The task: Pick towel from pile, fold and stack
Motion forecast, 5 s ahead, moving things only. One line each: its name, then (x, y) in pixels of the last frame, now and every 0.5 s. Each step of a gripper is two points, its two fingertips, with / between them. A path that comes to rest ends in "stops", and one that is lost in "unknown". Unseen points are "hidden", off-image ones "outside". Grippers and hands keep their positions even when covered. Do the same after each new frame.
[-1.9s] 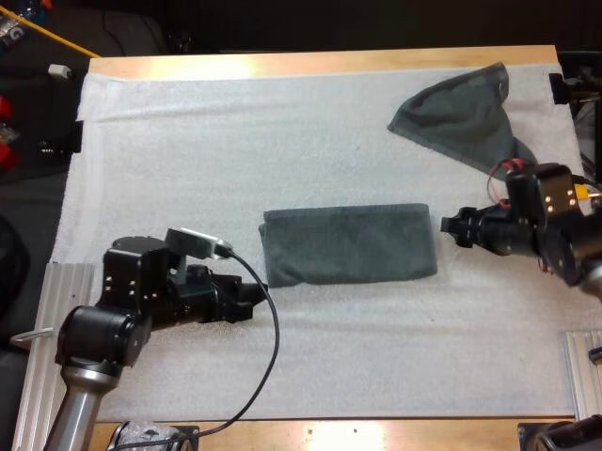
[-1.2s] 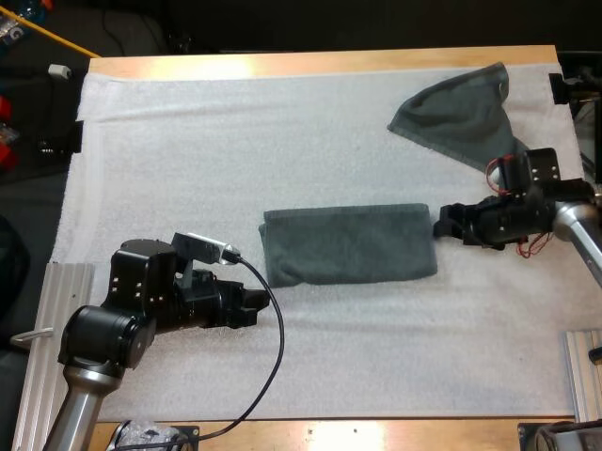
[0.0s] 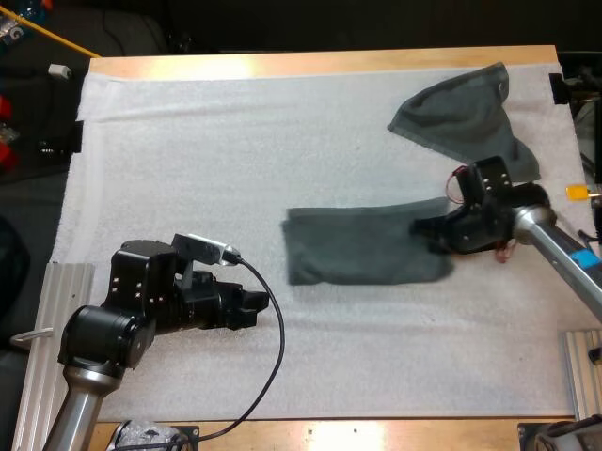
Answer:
dark gray towel: (368, 243) (383, 246) (385, 249) (379, 250) stops
robot's left gripper: (251, 287)/(276, 291) (251, 288)/(276, 293) (253, 292)/(277, 297) (253, 293)/(277, 298) (253, 293)/(277, 298) (253, 293)/(277, 298) (253, 293)/(277, 298) (254, 294)/(278, 299) (258, 272)/(289, 275) (313, 266)/(343, 264) (340, 260)/(370, 252)
robot's right gripper: (441, 240)/(442, 240) (471, 231)/(472, 230) (380, 248)/(381, 248) (352, 248)/(375, 245) (320, 260)/(353, 254) (314, 265)/(346, 260) (349, 250)/(386, 237) (401, 271)/(441, 252) (423, 275)/(467, 256) stops

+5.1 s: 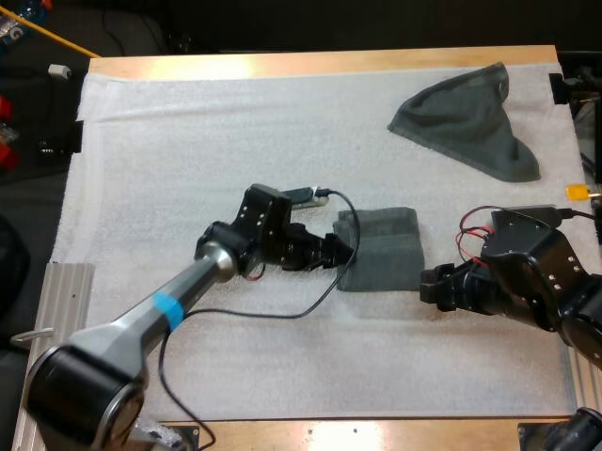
dark gray towel: (379, 250) (379, 250) (381, 250) (375, 251) (292, 239) (191, 242) (180, 246) stops
robot's left gripper: (342, 257)/(372, 249) (349, 258)/(379, 246) (363, 266)/(395, 255) (381, 270)/(391, 267) (269, 238)/(271, 238) (176, 238)/(178, 238) (136, 234)/(176, 234) (156, 239)/(194, 237) (169, 263)/(204, 260) (168, 217)/(204, 214) (178, 194)/(212, 189)
robot's right gripper: (423, 275)/(467, 256) (423, 275)/(467, 256) (424, 275)/(467, 256) (424, 275)/(467, 256) (423, 276)/(467, 257) (404, 272)/(444, 252) (404, 272)/(444, 252) (404, 272)/(444, 252) (404, 272)/(444, 252) (403, 272)/(443, 252) (388, 261)/(425, 238)

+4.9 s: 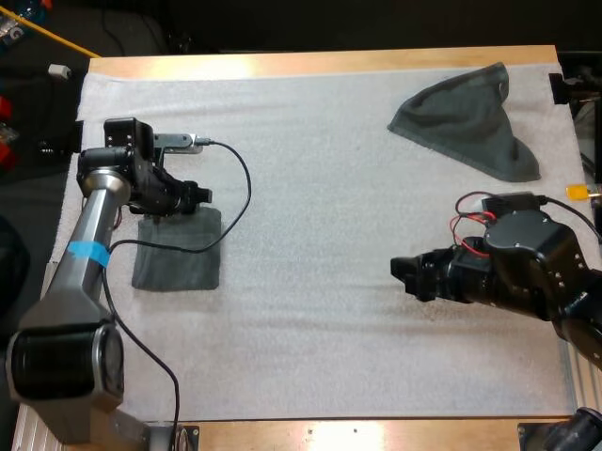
robot's left gripper: (175, 190)/(210, 185) (184, 208)/(217, 202) (162, 173)/(199, 167) (143, 186)/(184, 180) (145, 204)/(186, 199) (138, 205)/(180, 200) (133, 244)/(177, 241) (124, 297)/(171, 300) (113, 376)/(164, 385) (120, 399)/(169, 410) (130, 366)/(177, 377)
robot's right gripper: (392, 262)/(430, 241) (385, 260)/(421, 237) (384, 261)/(421, 238) (391, 251)/(430, 227) (468, 193)/(515, 182) (578, 208)/outside (598, 238)/outside outside (592, 360)/outside (581, 373)/outside (575, 347)/outside

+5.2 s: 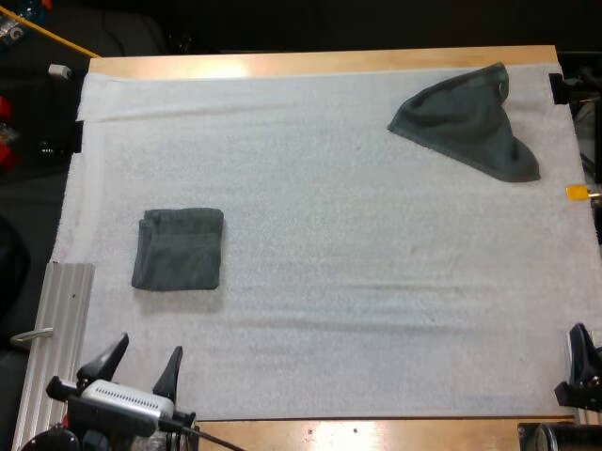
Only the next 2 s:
robot's left gripper: (128, 342)/(176, 353) (143, 322)/(188, 332) (147, 322)/(191, 332) (147, 322)/(191, 332) (161, 325)/(203, 340)
robot's right gripper: (577, 329)/outside (563, 309)/outside (553, 311)/outside stops

